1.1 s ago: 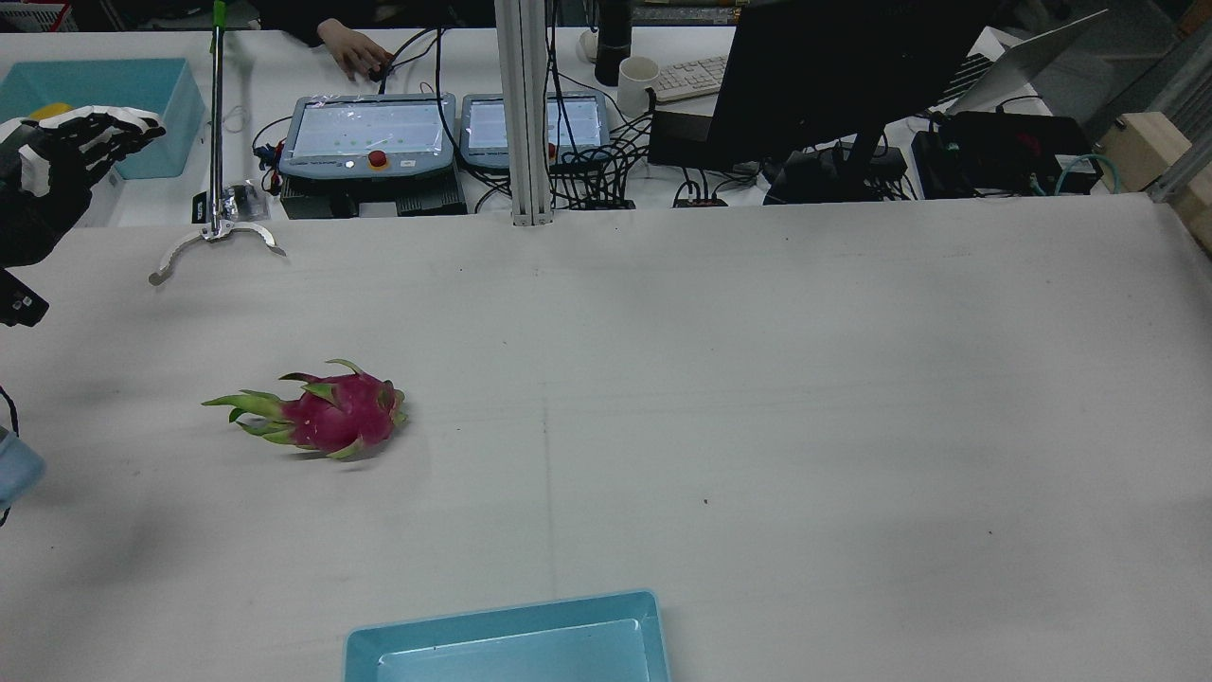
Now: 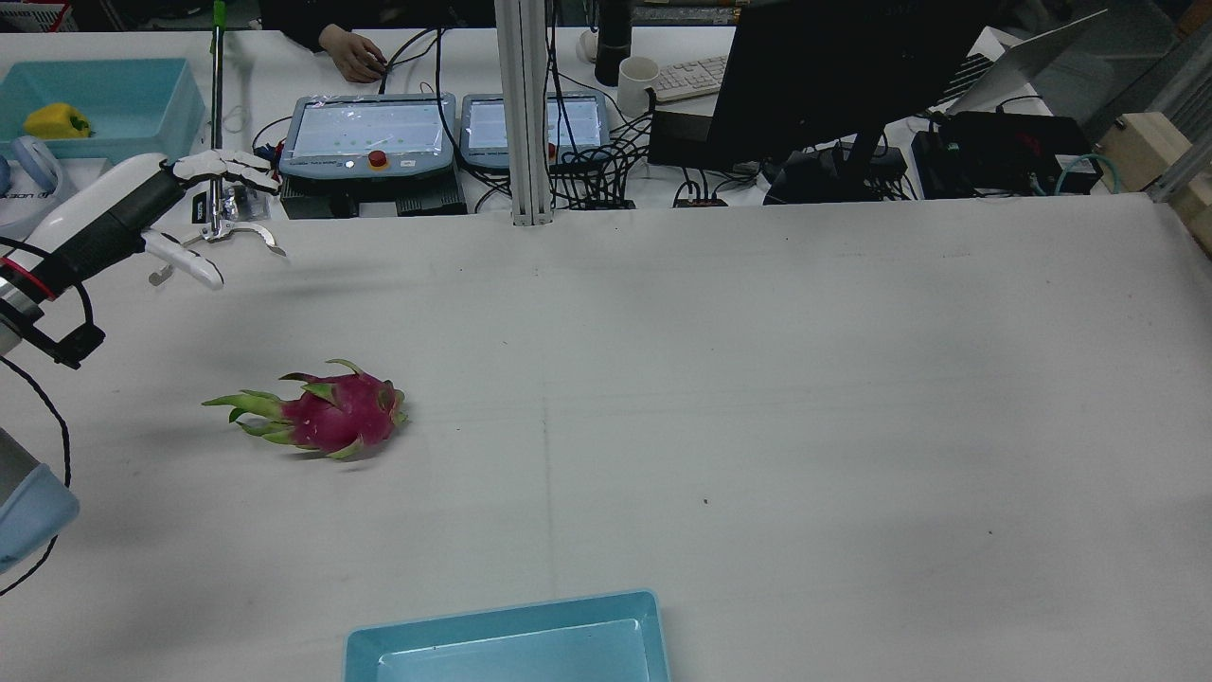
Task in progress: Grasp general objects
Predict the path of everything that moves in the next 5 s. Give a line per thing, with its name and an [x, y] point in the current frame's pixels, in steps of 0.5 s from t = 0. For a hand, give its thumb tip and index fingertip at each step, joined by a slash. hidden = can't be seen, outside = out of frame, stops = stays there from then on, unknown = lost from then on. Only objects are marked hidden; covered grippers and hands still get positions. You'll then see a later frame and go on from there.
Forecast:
pink dragon fruit: [330, 411] [330, 411] [330, 411] [330, 411] [330, 411] [331, 411] [337, 414] [350, 423] [358, 416] [373, 405] [380, 391]
white five-fingered robot hand: [220, 284]/[278, 188] [308, 414]/[360, 264] [330, 455]/[377, 306] [322, 460]/[368, 323] [318, 463]/[364, 332] [321, 462]/[358, 349] [335, 461]/[354, 371] [353, 478]/[357, 387] [365, 465]/[359, 382] [378, 451]/[374, 368] [373, 438]/[379, 351]

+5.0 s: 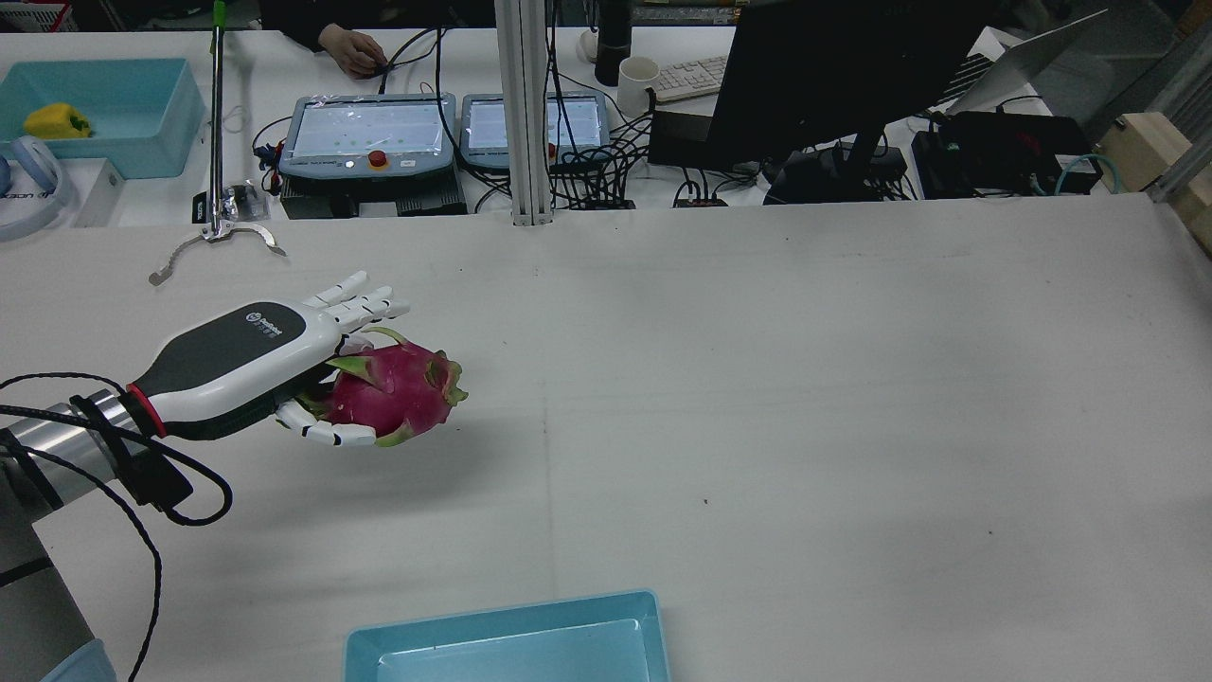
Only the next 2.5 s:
pink dragon fruit: [381, 390] [411, 478] [441, 566] [502, 636] [559, 664] [572, 665]
white five-fingered robot hand: [373, 438]/[379, 350] [393, 532]/[416, 428] [413, 627]/[454, 506] [454, 677]/[521, 575] [497, 680]/[576, 608] [511, 680]/[585, 612]

